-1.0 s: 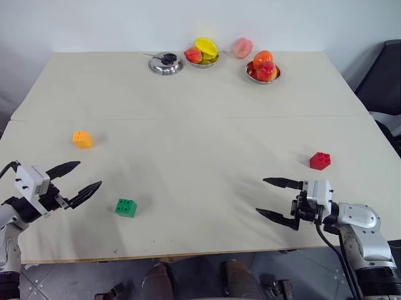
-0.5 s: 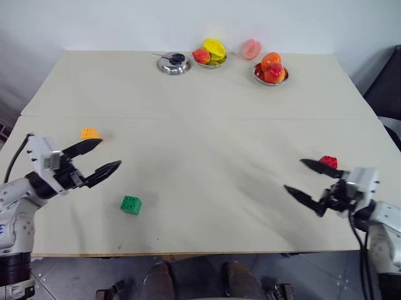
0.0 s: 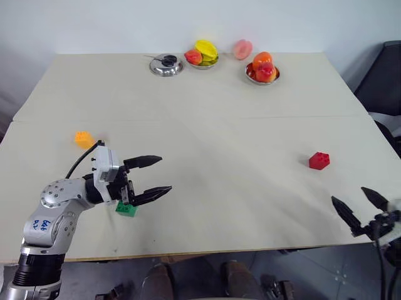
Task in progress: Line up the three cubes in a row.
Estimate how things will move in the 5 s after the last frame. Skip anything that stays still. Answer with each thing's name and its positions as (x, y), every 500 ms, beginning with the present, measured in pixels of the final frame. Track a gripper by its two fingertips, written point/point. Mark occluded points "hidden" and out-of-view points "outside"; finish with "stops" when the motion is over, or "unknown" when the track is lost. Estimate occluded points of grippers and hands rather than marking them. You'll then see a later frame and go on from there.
red cube: (319, 161) (320, 162) (289, 160) (258, 158) (247, 164) (247, 163) (248, 164) (249, 164) (252, 165) (259, 167) (264, 168)
green cube: (127, 208) (127, 208) (126, 209) (125, 209) (120, 213) (117, 214) (118, 214) (120, 212) (123, 209) (165, 191) (223, 169)
orange cube: (85, 140) (83, 139) (82, 140) (81, 141) (73, 144) (68, 146) (71, 145) (73, 144) (77, 142) (87, 138) (92, 136)
left gripper: (162, 158)/(172, 186) (165, 154)/(175, 182) (161, 154)/(171, 181) (156, 153)/(168, 180) (150, 150)/(163, 177) (121, 155)/(137, 179) (60, 189)/(81, 207) (96, 202)/(107, 232) (124, 200)/(128, 218) (170, 183)/(173, 200) (225, 163)/(228, 177)
right gripper: (361, 187)/(331, 196) (344, 153)/(316, 152) (300, 152)/(283, 158) (256, 151)/(250, 164) (242, 156)/(241, 172) (240, 152)/(245, 180) (258, 166)/(264, 200) (259, 171)/(266, 210) (255, 184)/(263, 223) (272, 187)/(276, 225) (287, 190)/(287, 228)

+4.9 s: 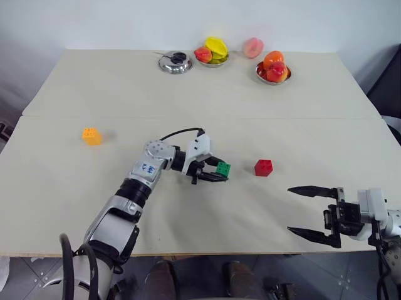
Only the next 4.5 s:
green cube: (223, 170) (221, 165) (217, 165) (217, 165) (217, 166) (215, 166) (217, 166) stops
orange cube: (91, 136) (94, 136) (90, 137) (91, 137) (91, 137) (86, 139) (113, 131) (165, 156) (179, 163) (179, 163)
left gripper: (226, 164)/(229, 179) (223, 158)/(226, 172) (195, 145)/(198, 170) (108, 174)/(126, 183) (45, 177)/(75, 174) (72, 143)/(97, 141) (107, 132)/(123, 135) (163, 152)/(168, 163) (177, 157)/(179, 170) (172, 153)/(175, 174)
right gripper: (287, 190)/(287, 227) (288, 190)/(285, 228) (281, 179)/(278, 216) (265, 168)/(262, 204) (251, 159)/(248, 194) (249, 161)/(246, 196) (257, 166)/(252, 200) (289, 179)/(282, 213) (295, 182)/(287, 216) (295, 180)/(285, 215)

